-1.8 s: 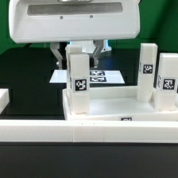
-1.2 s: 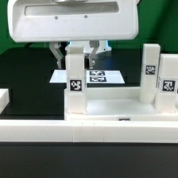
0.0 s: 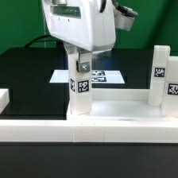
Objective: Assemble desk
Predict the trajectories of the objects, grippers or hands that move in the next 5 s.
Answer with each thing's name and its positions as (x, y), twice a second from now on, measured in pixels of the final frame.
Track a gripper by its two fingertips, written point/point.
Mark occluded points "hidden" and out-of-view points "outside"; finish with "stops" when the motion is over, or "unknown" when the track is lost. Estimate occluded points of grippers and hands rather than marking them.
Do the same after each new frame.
gripper: (76, 67)/(82, 70) (67, 65)/(91, 71) (62, 67)/(99, 69) (61, 69)/(99, 68) (69, 69)/(90, 68) (71, 69)/(88, 69) (74, 69)/(89, 70) (78, 69)/(86, 72) (81, 68)/(85, 72) (71, 67)/(95, 73) (65, 68)/(101, 70)

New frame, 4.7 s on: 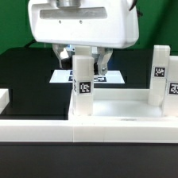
gripper: (69, 68)/(98, 72) (64, 68)/(102, 69) (62, 70)/(100, 69) (73, 70)/(90, 70) (71, 70)/(87, 71) (78, 70)/(88, 72) (81, 69)/(85, 73) (73, 67)/(92, 75) (66, 69)/(100, 73) (65, 70)/(103, 70) (75, 71)/(91, 70)

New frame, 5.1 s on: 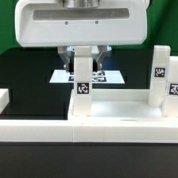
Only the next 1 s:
white desk leg: (83, 86) (80, 86) (79, 85)
gripper: (74, 71)/(91, 70) (72, 70)/(88, 71) (70, 69)/(87, 72)

